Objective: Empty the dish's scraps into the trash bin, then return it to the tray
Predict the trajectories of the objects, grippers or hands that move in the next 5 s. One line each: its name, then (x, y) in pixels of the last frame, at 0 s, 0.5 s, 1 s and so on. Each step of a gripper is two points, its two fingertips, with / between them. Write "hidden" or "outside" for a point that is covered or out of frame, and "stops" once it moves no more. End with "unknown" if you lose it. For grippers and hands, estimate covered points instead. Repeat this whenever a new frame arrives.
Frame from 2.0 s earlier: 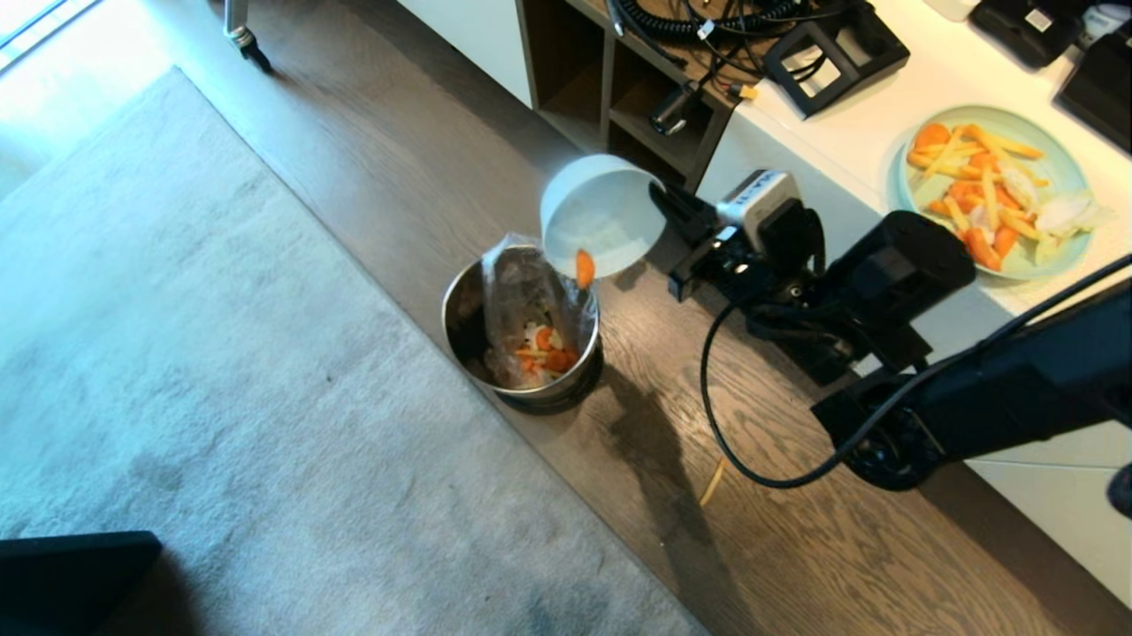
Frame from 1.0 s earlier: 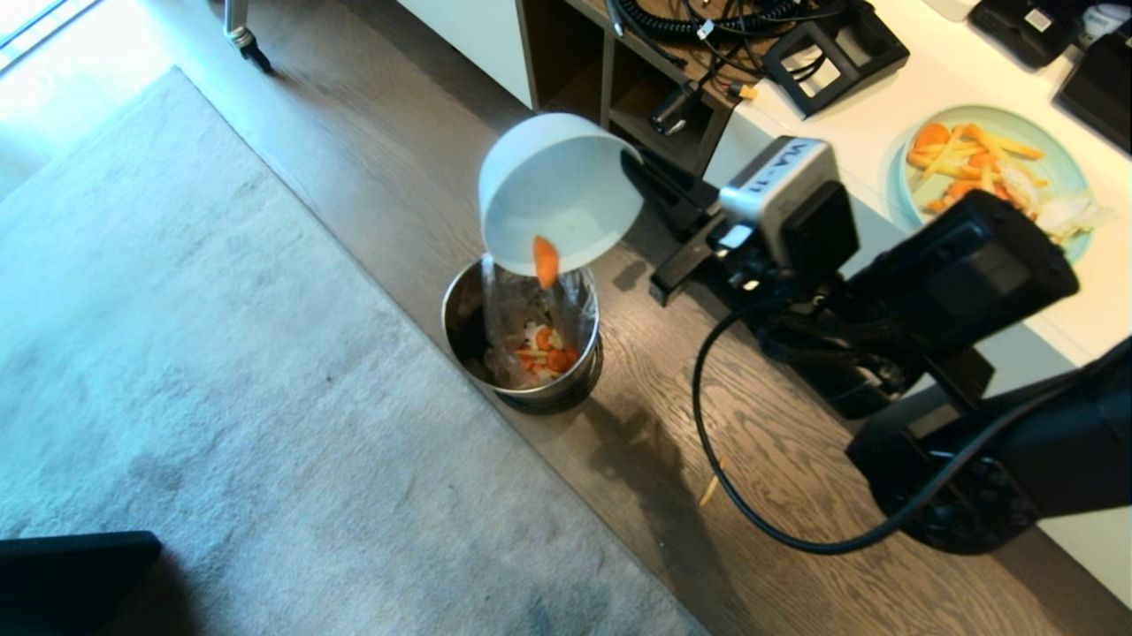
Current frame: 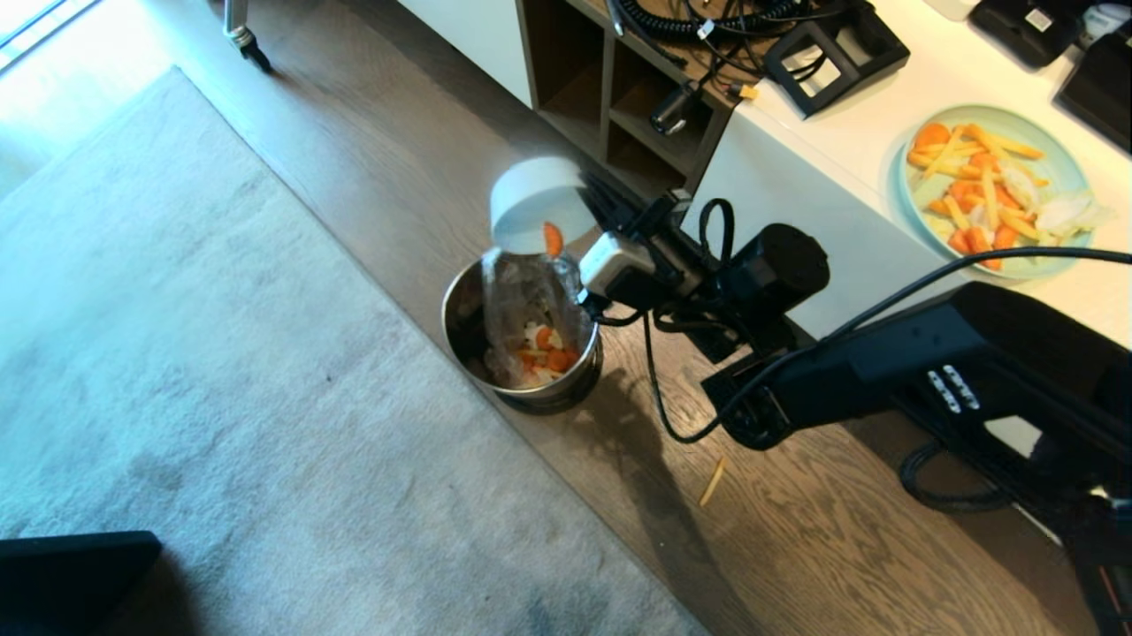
light blue bowl: (545, 207) (514, 207) (481, 187) (463, 180) (460, 150) (471, 119) (474, 109) (504, 85) (600, 199) (780, 292) (923, 390)
orange carrot piece: (552, 238) (525, 241) (499, 221) (481, 217) (478, 191) (490, 179) (540, 314) (547, 332) stops
robot's right gripper: (577, 180)/(578, 178) (557, 179)/(559, 176) (520, 158)/(522, 155) (504, 149)/(506, 147) (505, 112)/(507, 108) (521, 76)/(523, 73) (527, 66)/(529, 63) (557, 52)/(559, 48) (639, 161)/(641, 158) (843, 272)/(846, 271) (986, 372)/(989, 370)

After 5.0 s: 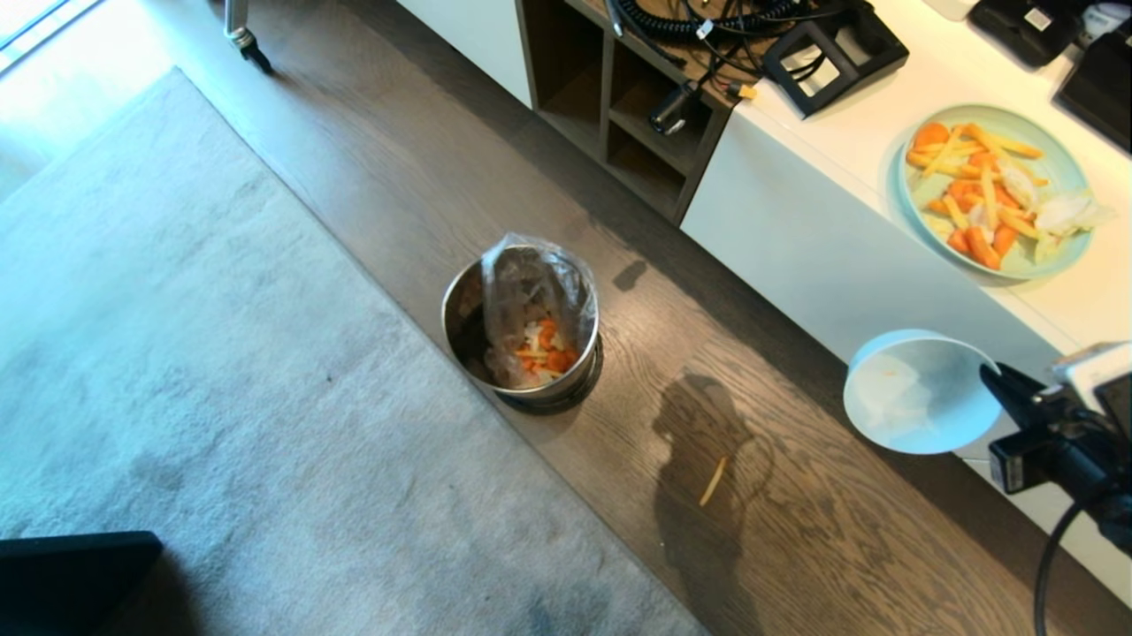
light blue bowl: (923, 390) (1024, 525) (1047, 634) (1071, 634) (1057, 634) (1056, 634) (1068, 634) stops
orange carrot piece: (547, 332) (547, 332) (547, 332) (547, 332) (547, 332) (547, 332) (547, 332) (547, 332) (547, 332) (547, 334) (548, 355)
robot's right gripper: (986, 372)/(989, 370) (1102, 525)/(1106, 525) outside outside outside outside outside stops

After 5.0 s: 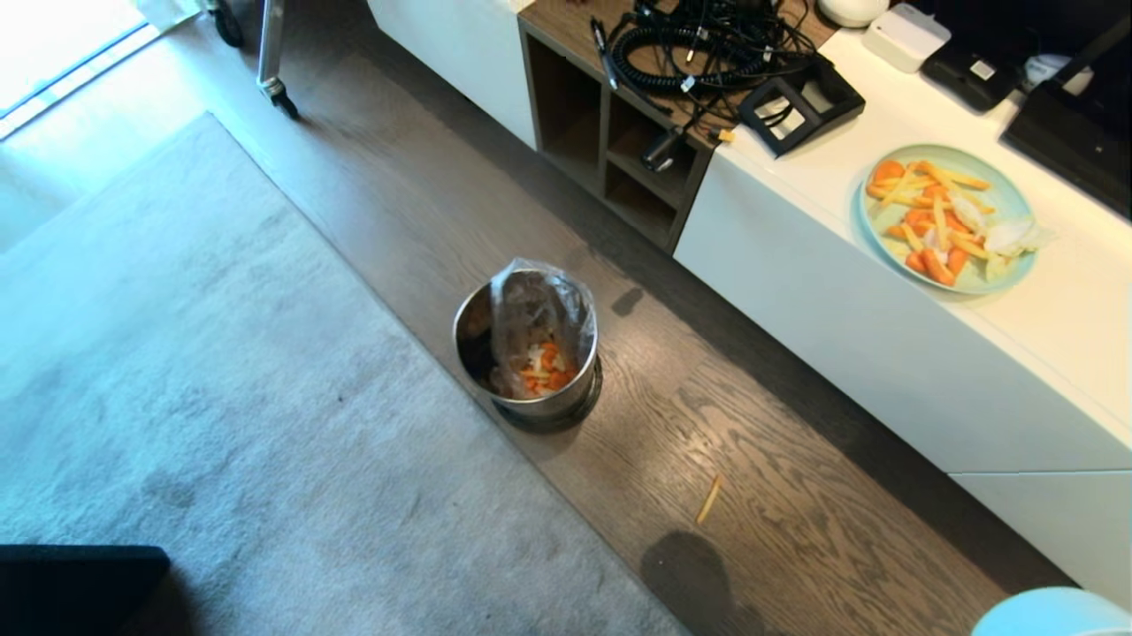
orange carrot piece: (548, 355) (550, 381) (552, 406) (553, 428) (554, 446) (555, 463) (555, 480) hidden hidden hidden hidden

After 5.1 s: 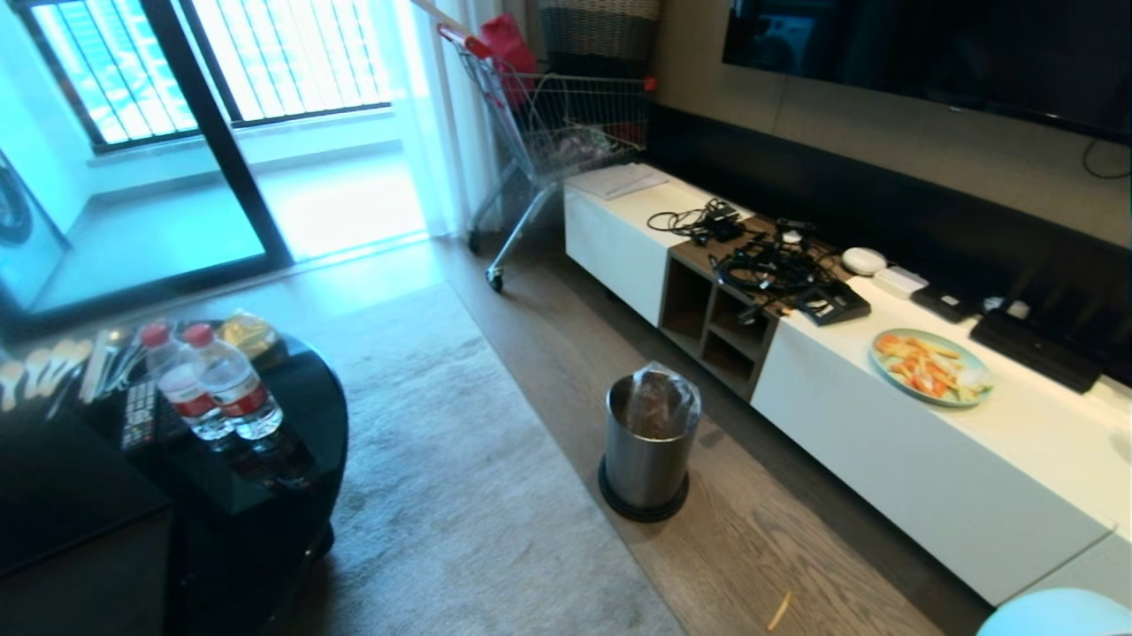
light blue bowl: (1072, 634) (1072, 634) (1072, 634) (1072, 634) (1072, 634) (1072, 634) (1071, 634) (1082, 634) (1075, 583) (906, 443) (705, 411)
robot's right gripper: outside outside outside outside outside outside outside outside outside (959, 374)/(961, 372) (711, 385)/(713, 385)

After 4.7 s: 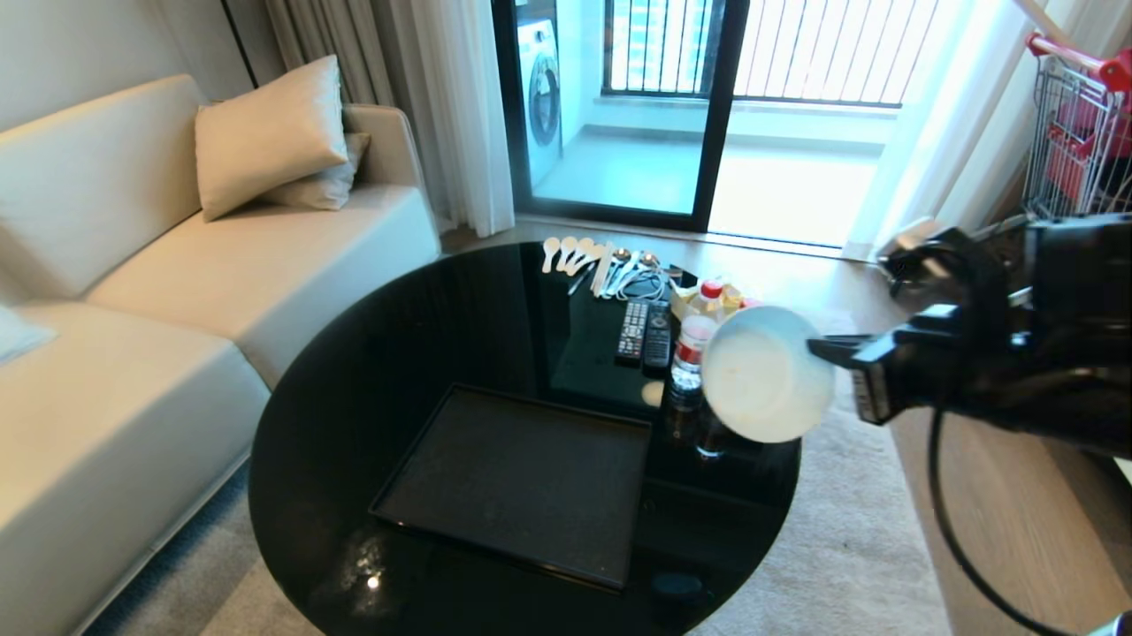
light blue bowl: (768, 375) (650, 442) (608, 455) (573, 464) (578, 473) stops
robot's right gripper: (805, 347)/(807, 346) (687, 430)/(689, 429) (644, 462)/(646, 462) (615, 463)/(617, 464) (620, 473)/(622, 473) (613, 468)/(649, 474) (606, 415)/(667, 424) (675, 383)/(732, 382) (895, 408)/(897, 408) (1070, 501)/(1073, 501) outside

